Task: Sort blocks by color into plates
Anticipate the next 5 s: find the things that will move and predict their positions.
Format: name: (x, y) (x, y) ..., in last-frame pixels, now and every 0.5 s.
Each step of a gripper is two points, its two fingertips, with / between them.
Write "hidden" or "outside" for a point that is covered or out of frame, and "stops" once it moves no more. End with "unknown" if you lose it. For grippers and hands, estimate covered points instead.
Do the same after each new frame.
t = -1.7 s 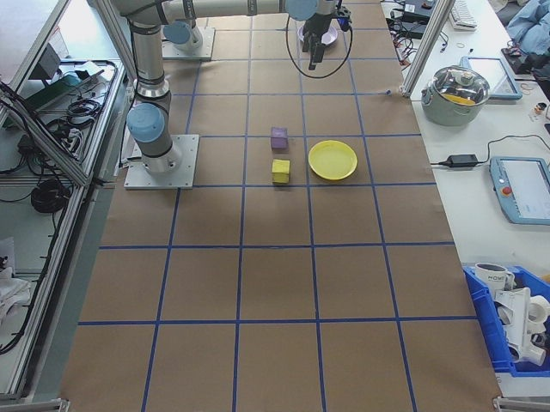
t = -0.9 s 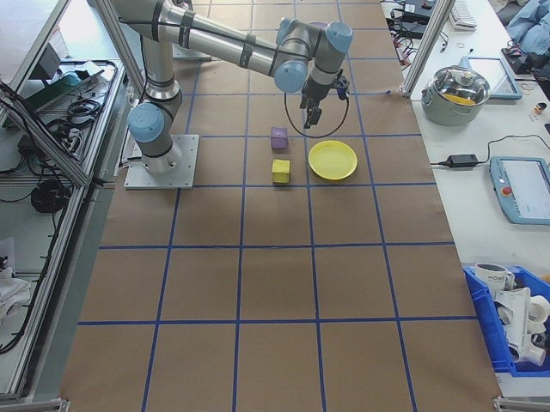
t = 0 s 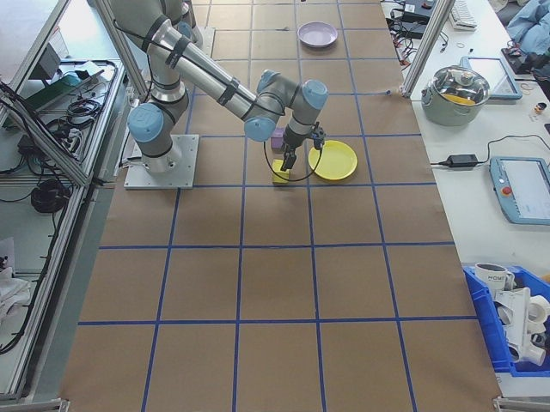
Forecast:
yellow block: (281, 171) (281, 171) (293, 166) (316, 158) (332, 153) stops
robot's right gripper: (283, 151)/(283, 170) (279, 168)/(279, 170) (283, 169)/(283, 170) (318, 146)/(319, 150) (329, 142)/(333, 161) (318, 120)/(322, 138) (293, 108)/(294, 126) (287, 123)/(289, 139) (285, 120)/(284, 136) (279, 128)/(278, 137) (279, 133)/(279, 135)

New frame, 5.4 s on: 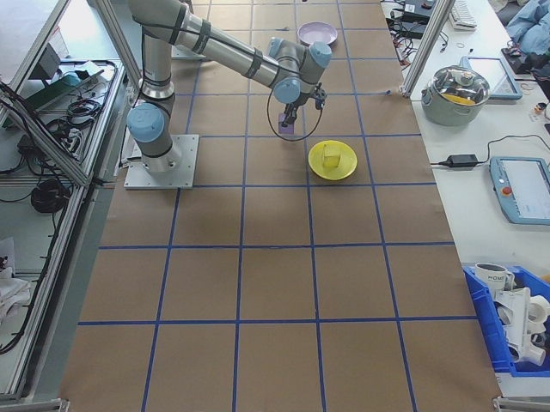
purple block: (286, 124) (280, 98) (275, 73) (274, 78) (273, 81) (273, 81) (273, 81) (273, 81) (273, 81) (273, 81) (286, 62)
robot's left gripper: outside/(305, 2) outside/(305, 3) outside outside/(304, 2) outside/(303, 9) (291, 31)/(292, 42) (281, 52)/(279, 64) (276, 61)/(273, 74) (276, 76)/(275, 81) (275, 82)/(275, 82) (279, 67)/(279, 67)
robot's right gripper: (285, 120)/(285, 122) (284, 81)/(284, 83) (275, 63)/(275, 77) (278, 65)/(278, 79) (295, 67)/(300, 83) (306, 71)/(312, 87) (278, 46)/(283, 63) (282, 44)/(288, 60) (284, 46)/(289, 62) (292, 43)/(298, 59) (292, 48)/(297, 63)

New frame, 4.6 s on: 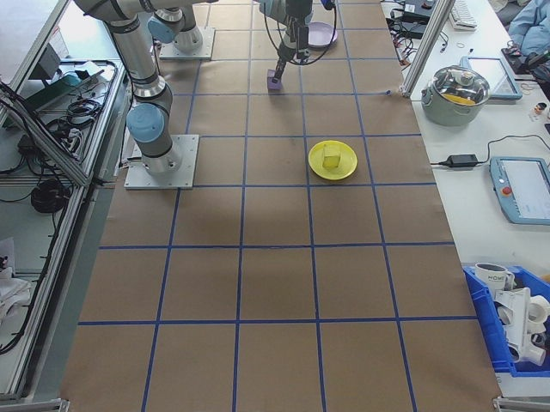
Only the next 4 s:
purple block: (273, 81) (291, 55) (308, 29) (319, 20) (323, 25) (323, 29) stops
robot's left gripper: (276, 81)/(276, 81) (285, 57)/(285, 57) (310, 24)/(310, 24) (322, 15)/(322, 16) (324, 15)/(324, 26) (323, 10)/(323, 21) outside/(321, 3) outside outside

